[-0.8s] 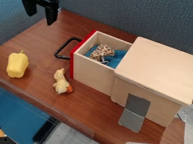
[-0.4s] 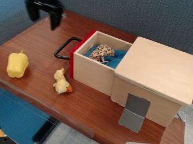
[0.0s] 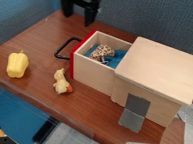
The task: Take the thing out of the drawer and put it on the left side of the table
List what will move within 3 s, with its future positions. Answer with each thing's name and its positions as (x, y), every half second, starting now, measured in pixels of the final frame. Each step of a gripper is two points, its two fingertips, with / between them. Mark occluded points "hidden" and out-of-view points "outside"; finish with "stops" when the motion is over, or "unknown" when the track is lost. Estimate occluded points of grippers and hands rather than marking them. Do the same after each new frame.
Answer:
leopard-print toy mouse: (102, 53) (102, 53) (102, 53) (101, 53) (91, 32) (62, 12) (31, 13)
black robot gripper: (68, 17)/(87, 26) (85, 31)/(102, 42) (89, 44)/(104, 57) (87, 54)/(103, 64) (82, 36)/(94, 43) (55, 17)/(66, 22) (25, 17)/(35, 22)

